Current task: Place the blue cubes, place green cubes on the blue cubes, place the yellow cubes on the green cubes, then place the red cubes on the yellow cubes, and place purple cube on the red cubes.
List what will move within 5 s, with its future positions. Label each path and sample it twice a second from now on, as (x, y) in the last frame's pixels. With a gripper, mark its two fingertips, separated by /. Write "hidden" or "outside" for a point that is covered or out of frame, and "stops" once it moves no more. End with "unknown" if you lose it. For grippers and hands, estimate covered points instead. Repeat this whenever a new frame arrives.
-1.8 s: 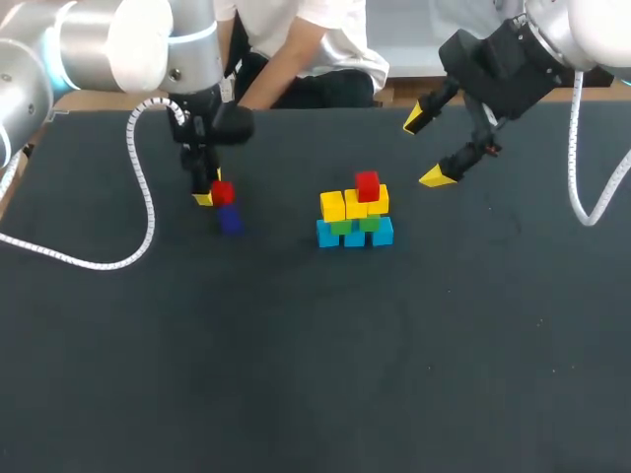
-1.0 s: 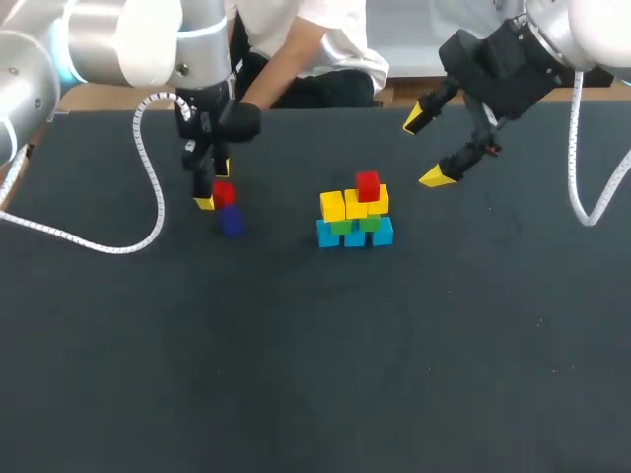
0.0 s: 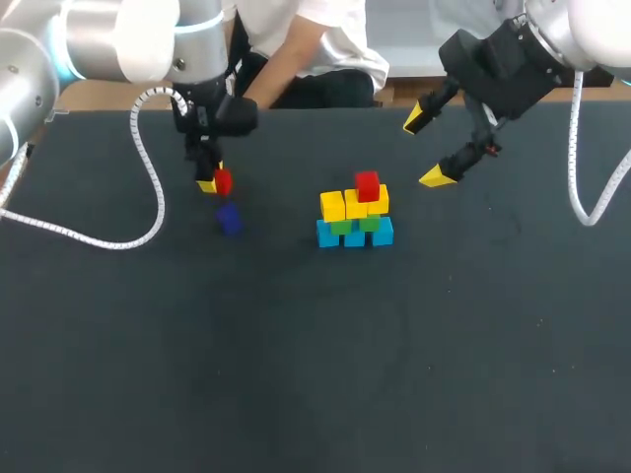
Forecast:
red cube: (220, 182) (213, 190) (202, 210) (212, 245) (230, 281) (243, 298) (246, 300) (255, 302) (259, 309) stops
robot's left gripper: (216, 179)/(212, 189) (213, 188)/(209, 198) (192, 205)/(191, 215) (197, 245)/(198, 258) (219, 277)/(222, 294) (235, 296)/(238, 314) (237, 295)/(239, 312) (247, 295)/(248, 312) (257, 293)/(259, 310) (258, 289)/(261, 317) (250, 272)/(257, 317)

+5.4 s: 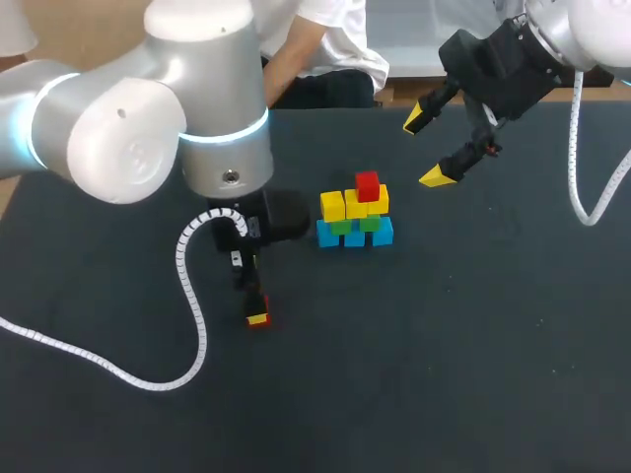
red cube: (257, 311) (257, 311) (257, 311) (257, 311) (257, 311) (257, 311) (257, 311) (257, 308) (253, 302) (250, 295) (258, 283)
robot's left gripper: (250, 274)/(257, 318) (256, 265)/(265, 311) (239, 243)/(244, 294) (239, 247)/(244, 298) (277, 276)/(288, 328) (253, 283)/(264, 334) (244, 279)/(254, 327) (250, 276)/(259, 321) (243, 276)/(253, 320) (245, 282)/(252, 315) (252, 291)/(255, 306)

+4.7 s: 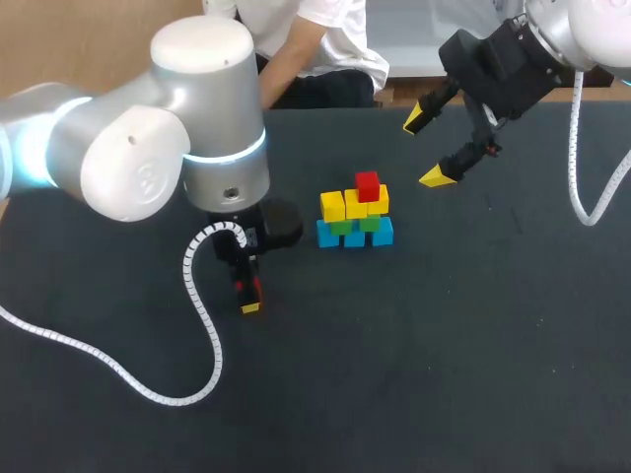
red cube: (248, 293) (265, 277) (280, 259) (290, 233) (300, 208) (304, 203) (304, 203) (311, 198) (322, 188) (331, 184) (333, 183)
robot's left gripper: (246, 289)/(250, 310) (260, 285)/(263, 300) (280, 257)/(283, 273) (296, 226)/(298, 242) (298, 207)/(299, 223) (301, 203)/(303, 219) (301, 202)/(304, 219) (308, 198)/(310, 214) (321, 190)/(323, 205) (329, 185)/(332, 200) (332, 187)/(335, 202)

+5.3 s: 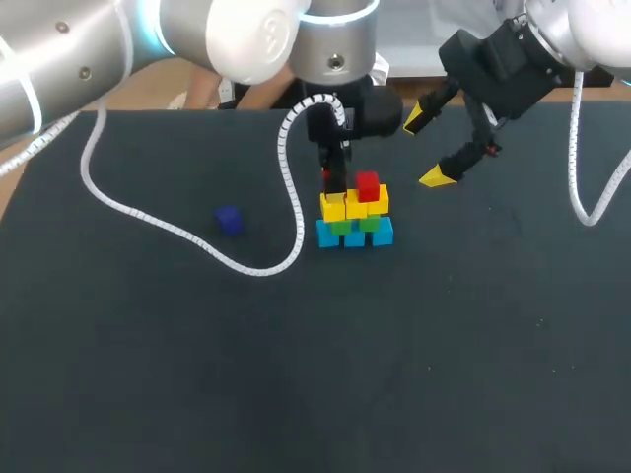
red cube: (334, 182) (339, 183) (340, 181) (342, 186) (344, 188) (344, 189) (344, 190) stops
robot's left gripper: (332, 184)/(335, 198) (336, 185)/(339, 199) (338, 184)/(341, 198) (341, 188)/(343, 201) (342, 189)/(344, 203) (342, 190)/(345, 204) (343, 190)/(346, 204) (344, 192)/(346, 205) (343, 191)/(345, 205) (344, 191)/(346, 205) (341, 179)/(348, 217)

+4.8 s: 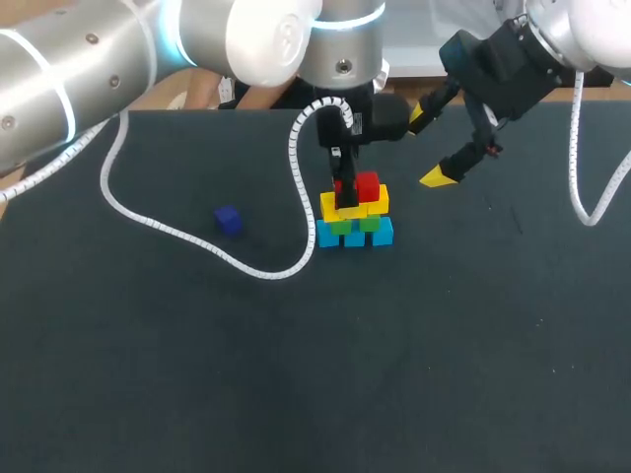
robot's left gripper: (342, 184)/(347, 213) (336, 170)/(346, 209) (327, 167)/(338, 210) (320, 181)/(326, 206) (338, 210)/(338, 210) (346, 214)/(346, 214) (348, 216)/(348, 216) (351, 215)/(351, 215) (350, 213)/(350, 213) stops

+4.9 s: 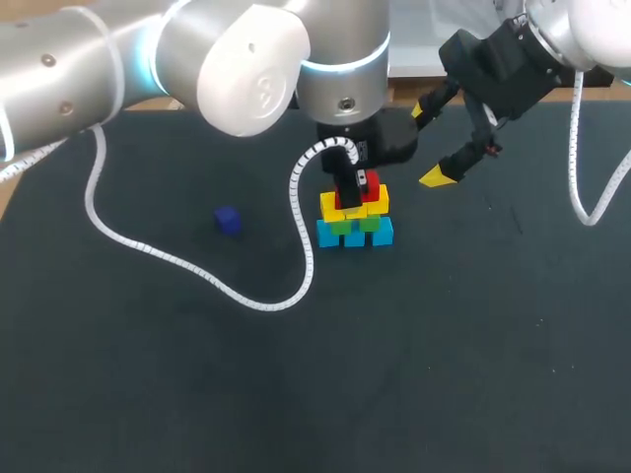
robot's left gripper: (350, 209)/(350, 209) (352, 209)/(352, 209) (349, 205)/(349, 205) (350, 200)/(350, 200) (348, 201)/(348, 201) (348, 201)/(348, 201) (348, 199)/(348, 199) (354, 191)/(354, 191) (326, 182)/(327, 191) (303, 163)/(306, 210) (255, 169)/(259, 218)

